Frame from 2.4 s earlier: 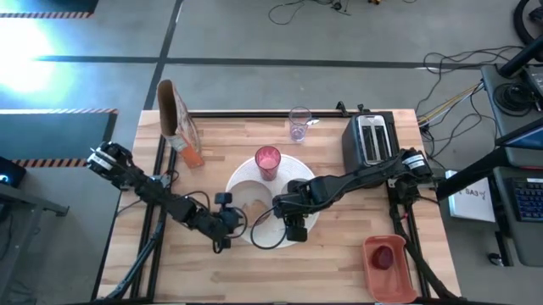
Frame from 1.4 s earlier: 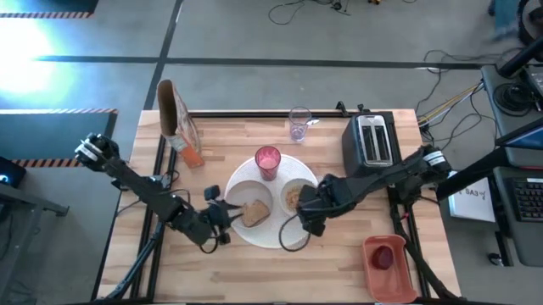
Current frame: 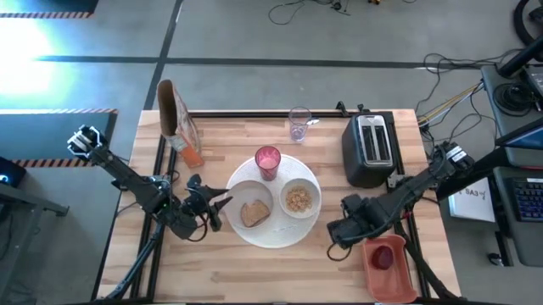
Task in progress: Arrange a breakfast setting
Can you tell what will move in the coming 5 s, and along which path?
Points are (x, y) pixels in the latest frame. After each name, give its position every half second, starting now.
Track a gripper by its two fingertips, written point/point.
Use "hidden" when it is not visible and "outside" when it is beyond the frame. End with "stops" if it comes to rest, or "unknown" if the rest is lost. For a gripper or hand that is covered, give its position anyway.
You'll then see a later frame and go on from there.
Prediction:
dark red plum: (383, 257) hidden hidden hidden hidden (383, 257) (381, 259) (362, 233) (339, 201) (318, 164) (298, 155)
robot's left gripper: (230, 191)/(233, 197) (223, 189)/(225, 195) (220, 186)/(222, 192) (219, 186)/(222, 192) (220, 187)/(223, 193) (221, 187)/(223, 193) (222, 188)/(225, 194) (224, 189)/(226, 195) (225, 191)/(228, 197) (228, 195)/(230, 200) (228, 196)/(230, 201)
robot's right gripper: (345, 229)/(358, 224) (368, 259)/(384, 258) (376, 263)/(394, 263) (375, 259)/(392, 258) (374, 256)/(389, 254) (377, 256)/(387, 254) (375, 261)/(385, 258) (378, 267)/(388, 263) (338, 214)/(344, 210) (315, 163)/(324, 158) (294, 161)/(303, 156)

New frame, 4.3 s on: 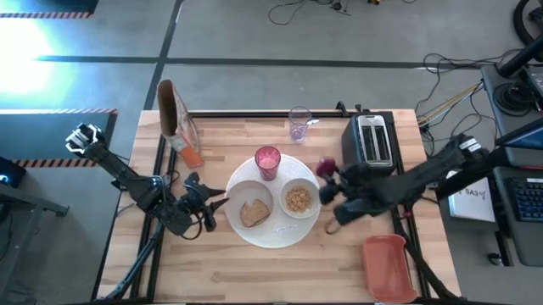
dark red plum: (327, 168) (302, 155) (291, 159) (284, 162) (289, 163) (289, 167) (288, 171) (287, 172) stops
robot's right gripper: (324, 173)/(332, 168) (299, 159)/(307, 155) (288, 164)/(296, 160) (282, 166)/(290, 162) (287, 167)/(295, 163) (289, 170)/(296, 167) (287, 173)/(294, 170) (287, 173)/(295, 169) (285, 173)/(294, 169) (286, 167)/(295, 163) (303, 144)/(313, 140)

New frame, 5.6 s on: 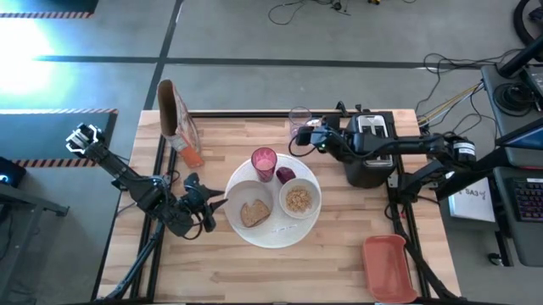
metal spoon with pink handle: (306, 127) (306, 127) hidden hidden hidden hidden (307, 121) hidden hidden (288, 127) (278, 146)
robot's left gripper: (225, 194)/(228, 199) (225, 194)/(227, 199) (224, 193)/(227, 199) (224, 193)/(226, 199) (224, 193)/(226, 199) (224, 193)/(226, 198) (223, 192)/(226, 198) (224, 185)/(226, 191) (222, 175)/(225, 181) (234, 196)/(235, 204) (252, 181)/(254, 188)
robot's right gripper: (304, 127)/(315, 127) (307, 123)/(318, 123) (305, 122)/(314, 122) (304, 122)/(309, 122) (305, 121)/(309, 121) (307, 122)/(307, 122) (305, 118)/(306, 118) (309, 109)/(309, 109) (306, 103)/(306, 103) (288, 131)/(288, 131) (279, 154)/(279, 154)

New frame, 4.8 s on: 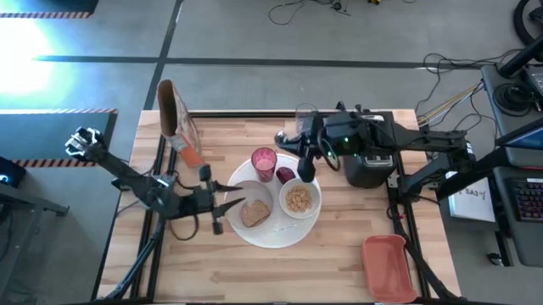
metal spoon with pink handle: (281, 141) (276, 152) (270, 155) (269, 155) (268, 155) (268, 155) (266, 155) (262, 156) (256, 167) (250, 210) (254, 214)
robot's left gripper: (243, 190)/(244, 197) (255, 173)/(258, 181) (264, 161)/(268, 168) (263, 159)/(267, 165) (268, 160)/(272, 166) (269, 157)/(271, 160) (271, 159)/(271, 160) (271, 160)/(271, 160) (270, 164)/(270, 164) (256, 226)/(256, 226) (258, 227)/(258, 227)
robot's right gripper: (282, 145)/(282, 145) (277, 156)/(277, 156) (272, 159)/(272, 158) (271, 158)/(271, 158) (271, 157)/(271, 157) (271, 158)/(271, 158) (271, 159)/(271, 159) (274, 161)/(274, 159) (281, 165)/(283, 154) (291, 191)/(288, 182) (274, 215)/(268, 207)

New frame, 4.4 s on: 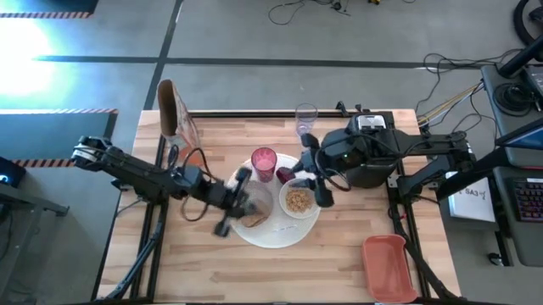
metal spoon with pink handle: (249, 209) (253, 213) (258, 218) (264, 219) (268, 216) (270, 212) (270, 209) (269, 208) (279, 205) (288, 213) (288, 215)
robot's left gripper: (267, 209)/(267, 209) (255, 230)/(255, 230) (263, 224)/(263, 224) (271, 226)/(271, 226) (275, 223)/(275, 223) (278, 218)/(278, 218) (278, 215)/(278, 215) (280, 214)/(280, 214) (285, 210)/(285, 210) (285, 211)/(285, 211) (284, 214)/(284, 214)
robot's right gripper: (290, 184)/(288, 174) (277, 210)/(272, 202) (270, 221)/(263, 214) (271, 223)/(264, 216) (270, 222)/(264, 215) (271, 221)/(266, 215) (282, 216)/(276, 208) (278, 217)/(271, 208) (279, 224)/(272, 215) (279, 225)/(276, 221) (279, 225)/(277, 222)

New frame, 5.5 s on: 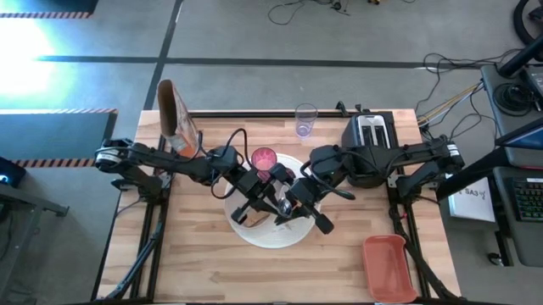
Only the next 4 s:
metal spoon with pink handle: (283, 212) (278, 197) (286, 180) (305, 179) (318, 179) (322, 179) (322, 182) (323, 184) (324, 187)
robot's left gripper: (284, 216)/(284, 216) (280, 213)/(278, 215) (262, 197)/(261, 200) (232, 191)/(231, 194) (218, 185)/(217, 188) (197, 181)/(195, 184) (175, 177)/(173, 180) (172, 177)/(170, 180) (168, 177)/(166, 180)
robot's right gripper: (277, 221)/(277, 221) (270, 199)/(270, 199) (277, 180)/(277, 180) (301, 166)/(301, 166) (320, 163)/(320, 163) (325, 166)/(325, 166) (328, 173)/(328, 173) (329, 176)/(329, 176) (330, 178)/(331, 178)

